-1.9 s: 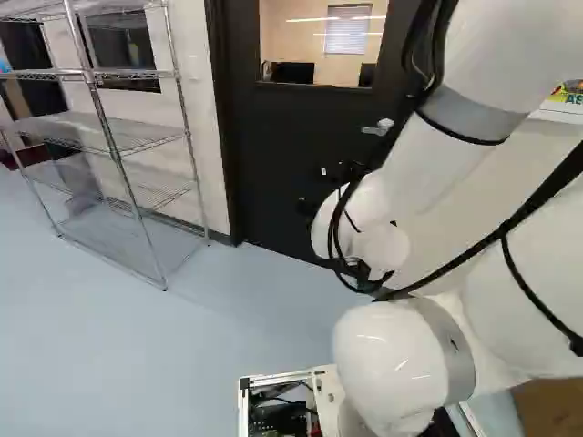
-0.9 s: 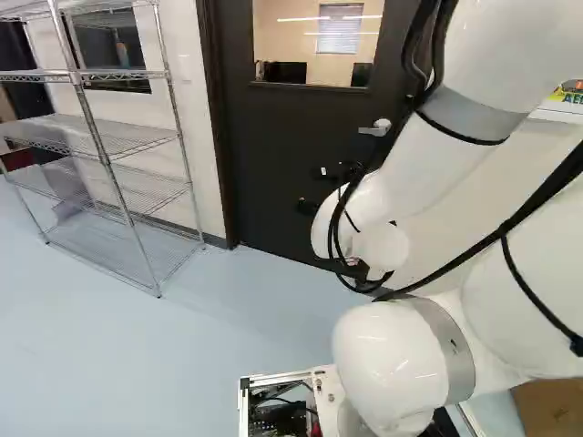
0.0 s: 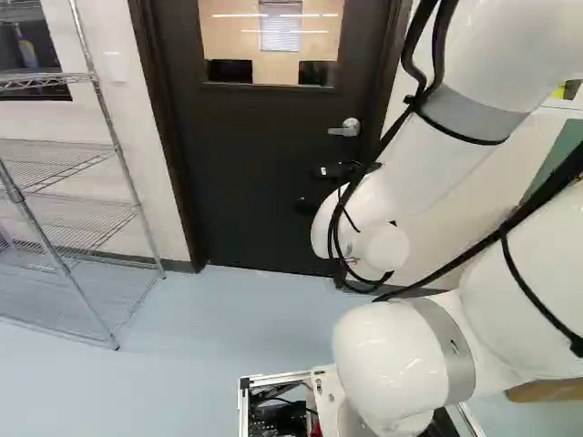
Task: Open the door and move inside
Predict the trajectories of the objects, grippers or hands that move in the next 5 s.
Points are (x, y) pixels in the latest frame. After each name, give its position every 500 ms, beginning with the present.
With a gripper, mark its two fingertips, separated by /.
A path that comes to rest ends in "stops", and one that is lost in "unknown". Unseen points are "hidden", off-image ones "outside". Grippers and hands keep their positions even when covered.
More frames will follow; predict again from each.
black door with window: (272, 129) (255, 131) (261, 133) stops
robot's right gripper: (302, 198)/(341, 196) (302, 198)/(341, 196) (302, 198)/(341, 196) (302, 197)/(341, 196) (300, 184)/(339, 182) (299, 168)/(337, 167) (298, 154)/(335, 153) (297, 141)/(334, 140) (298, 131)/(335, 131) stops

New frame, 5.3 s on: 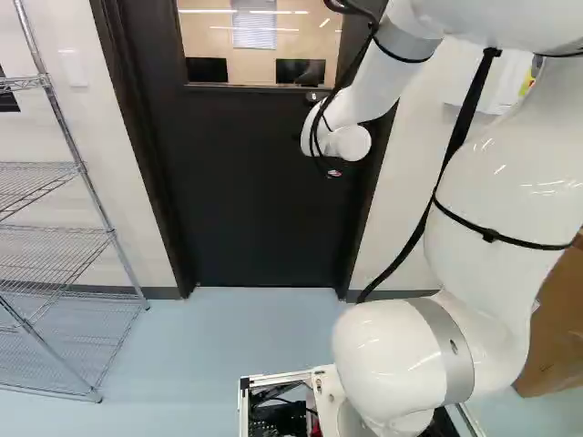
black door with window: (261, 133) (261, 133) (261, 133) (261, 133) (261, 133) (261, 132) (259, 130) (256, 129) (252, 127) (248, 124) (244, 122)
robot's right gripper: (299, 134)/(333, 134) (300, 142)/(333, 142) (300, 151)/(333, 151) (306, 159)/(338, 160) (313, 159)/(344, 163) (319, 157)/(349, 166) (324, 158)/(350, 171) (321, 154)/(346, 167) (313, 150)/(338, 161) (296, 147)/(321, 152) (286, 145)/(311, 147)

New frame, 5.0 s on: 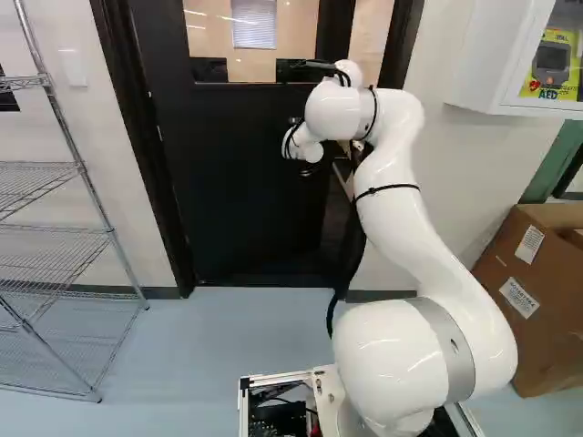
robot's right gripper: (286, 145)/(311, 147) (289, 146)/(314, 148) (293, 149)/(319, 151) (294, 150)/(322, 152) (296, 146)/(325, 148) (298, 148)/(328, 149) (300, 152)/(331, 153) (297, 157)/(330, 157) (293, 163)/(328, 162) (291, 168)/(327, 166) (290, 169)/(327, 166)

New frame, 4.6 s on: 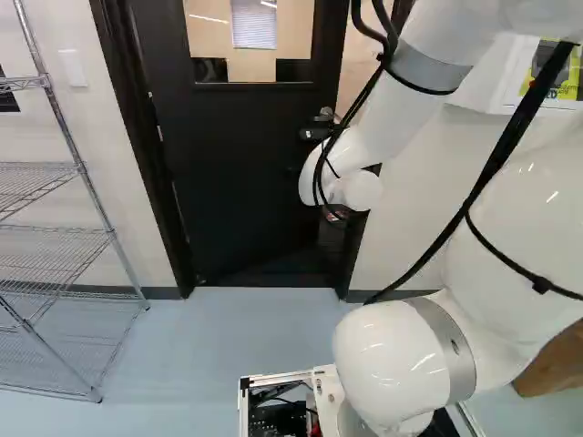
black door with window: (243, 121) (243, 121) (244, 122) (248, 124) (253, 126) (258, 128) (261, 133) (264, 137) (266, 140) stops

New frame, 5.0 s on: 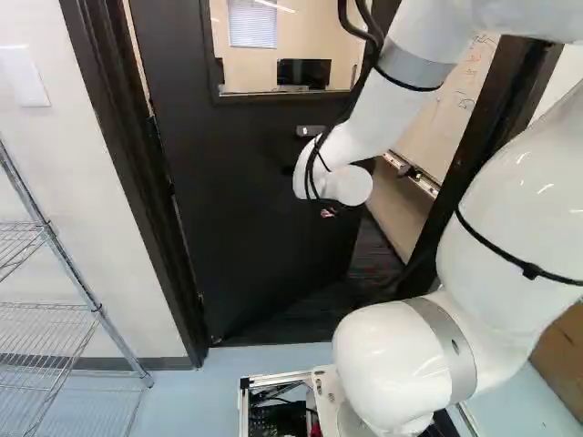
black door with window: (268, 142) (267, 142) (266, 142) (264, 141) (260, 140) (255, 138) (251, 137) (245, 136) (241, 135) (236, 134) (232, 133)
robot's right gripper: (289, 166)/(324, 165) (288, 167)/(323, 169) (287, 169)/(322, 174) (287, 167)/(321, 175) (286, 165)/(318, 176) (279, 163)/(311, 174) (272, 162)/(303, 172) (266, 160)/(297, 170) (262, 158)/(293, 168) (259, 156)/(289, 165) (253, 155)/(283, 161)

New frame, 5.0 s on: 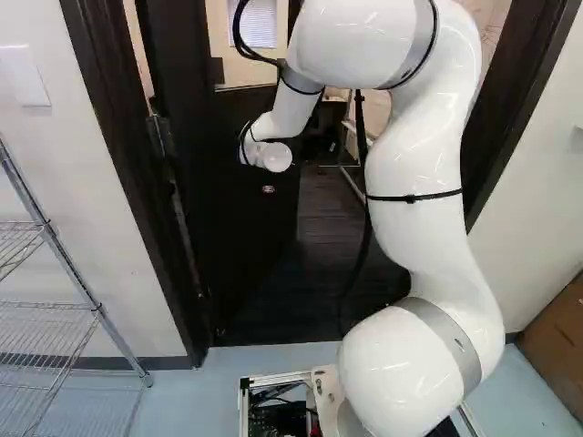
black door with window: (231, 133) (226, 132) (221, 131) (216, 131) (211, 131) (202, 130) (195, 130) (189, 130) stops
robot's right gripper: (253, 155)/(283, 161) (246, 154)/(276, 158) (239, 153)/(269, 156) (234, 153)/(264, 155) (226, 153)/(257, 153) (217, 154)/(247, 151) (208, 155)/(237, 149) (210, 155)/(240, 149) (221, 155)/(250, 149) (231, 155)/(261, 150) (241, 156)/(271, 152)

